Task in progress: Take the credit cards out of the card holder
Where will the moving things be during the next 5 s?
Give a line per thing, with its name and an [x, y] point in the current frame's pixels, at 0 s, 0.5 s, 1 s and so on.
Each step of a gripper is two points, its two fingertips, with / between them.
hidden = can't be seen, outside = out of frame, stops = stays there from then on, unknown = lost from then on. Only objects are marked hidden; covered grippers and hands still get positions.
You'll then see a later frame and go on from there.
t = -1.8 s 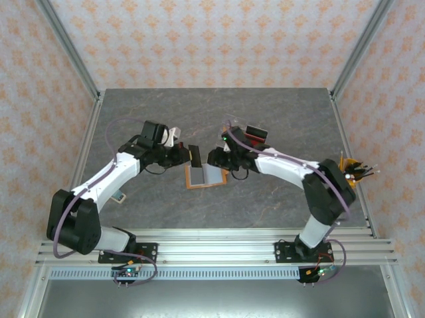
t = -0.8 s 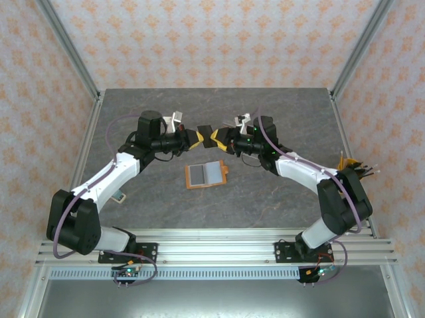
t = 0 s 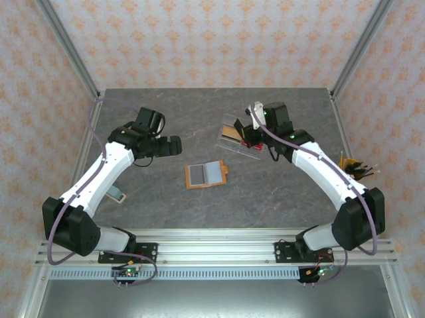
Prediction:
black credit card: [240, 129] [257, 129] stops
robot's left gripper: [152, 151]/[176, 148] [148, 154]/[172, 151] [152, 155]/[175, 151] [154, 156]/[176, 151] [155, 156]/[177, 151] [155, 156]/[178, 151] [158, 157]/[179, 151] [164, 168]/[183, 157] [164, 171]/[182, 159] [166, 172]/[182, 161] [180, 171]/[187, 166]
robot's right gripper: [245, 130]/[245, 130] [263, 127]/[263, 127] [259, 130]/[259, 130] [257, 128]/[257, 128] [259, 128]/[259, 128] [258, 128]/[260, 122] [262, 119]/[269, 114] [230, 147]/[241, 145] [201, 170]/[212, 168] [201, 176]/[212, 173] [203, 176]/[210, 174]

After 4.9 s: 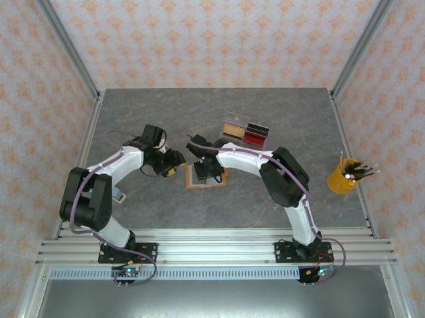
robot's left gripper: [176, 171]/[184, 164] [189, 172]/[193, 170] [190, 173]/[194, 171] [191, 173]/[195, 171] [192, 172]/[196, 170] [191, 172]/[196, 170] [191, 172]/[196, 171] [193, 172]/[194, 171] [193, 171]/[194, 171] [193, 166]/[194, 165] [188, 168]/[193, 166]

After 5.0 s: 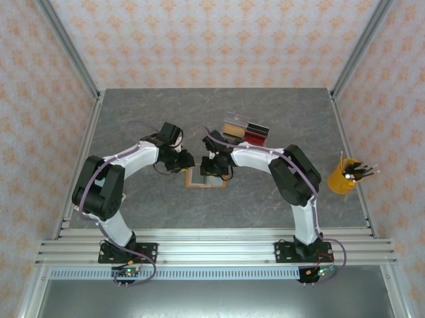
tan leather card holder: [206, 176] [205, 175] [205, 175] [206, 174] [206, 174] [201, 174] [196, 174] stops
robot's left gripper: [188, 168]/[193, 166] [190, 174]/[194, 172] [191, 177]/[196, 175] [192, 177]/[197, 175] [195, 177]/[197, 176] [188, 174]/[189, 173] [198, 172]/[208, 168] [186, 160]/[196, 154] [185, 168]/[192, 163] [193, 173]/[197, 170] [194, 174]/[198, 171]
robot's right gripper: [203, 174]/[208, 174] [205, 174]/[208, 174] [206, 174]/[208, 174] [205, 174]/[207, 174] [205, 174]/[208, 174] [205, 162]/[215, 163] [219, 158]/[232, 161] [221, 157]/[230, 159] [205, 170]/[209, 170] stops

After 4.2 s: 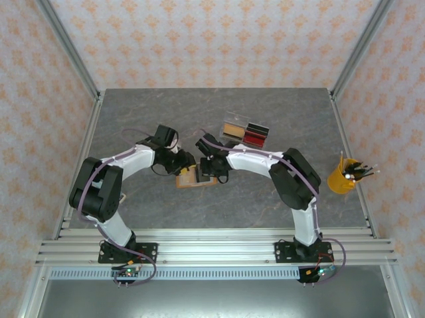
black credit card: [203, 173] [203, 172] [203, 172] [203, 172] [203, 171] [202, 170] [201, 168] [199, 163] [197, 157] [196, 152] [206, 145]
robot's left gripper: [189, 170]/[195, 166] [194, 173]/[197, 171] [195, 173]/[198, 171] [195, 173]/[198, 171] [196, 173]/[198, 171] [197, 171]/[198, 170] [193, 169]/[193, 169] [185, 169]/[185, 168] [185, 159]/[186, 159] [190, 152]/[191, 152] [187, 151]/[188, 151]
robot's right gripper: [207, 173]/[210, 173] [208, 172]/[210, 172] [208, 171]/[210, 171] [207, 171]/[209, 171] [207, 171]/[209, 171] [208, 170]/[210, 171] [208, 170]/[210, 171] [207, 171]/[211, 172] [200, 148]/[211, 155] [194, 143]/[199, 149] [199, 147]/[199, 148]

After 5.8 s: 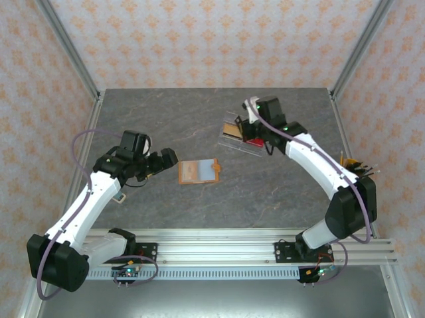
black credit card: [241, 128] [254, 129] [253, 130] [255, 129] stops
robot's left gripper: [154, 170]/[174, 160] [160, 167]/[181, 158] [162, 164]/[183, 157] [167, 165]/[187, 158] [169, 165]/[188, 158] [170, 167]/[190, 159] [170, 168]/[189, 160] [167, 177]/[186, 167] [161, 169]/[180, 158] [155, 173]/[172, 162] [171, 173]/[179, 167]
robot's right gripper: [243, 126]/[243, 126] [257, 129]/[257, 129] [255, 128]/[255, 128] [257, 124]/[257, 124] [256, 126]/[256, 126] [256, 127]/[258, 123] [254, 125]/[259, 121] [229, 152]/[236, 151] [194, 171]/[204, 168] [196, 174]/[206, 171] [200, 175]/[207, 172]

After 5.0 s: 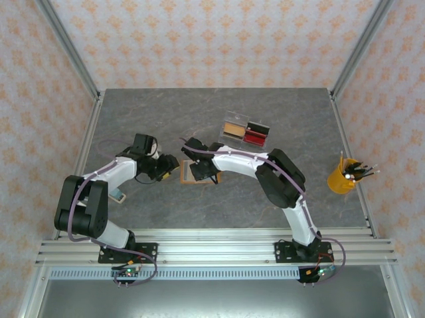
robot's left gripper: [171, 173]/[178, 167] [184, 170]/[187, 168] [185, 169]/[189, 166] [187, 169]/[190, 166] [191, 168]/[192, 168] [192, 171]/[199, 166] [201, 172]/[209, 166] [194, 166]/[203, 160] [187, 169]/[193, 164] [194, 172]/[198, 168] [197, 172]/[202, 169]
robot's right gripper: [200, 175]/[207, 172] [200, 175]/[206, 172] [200, 174]/[206, 172] [199, 174]/[206, 173] [202, 177]/[209, 175] [210, 160]/[221, 159] [217, 156]/[229, 156] [215, 159]/[226, 159] [208, 167]/[213, 167] [210, 173]/[214, 173] [210, 173]/[215, 173]

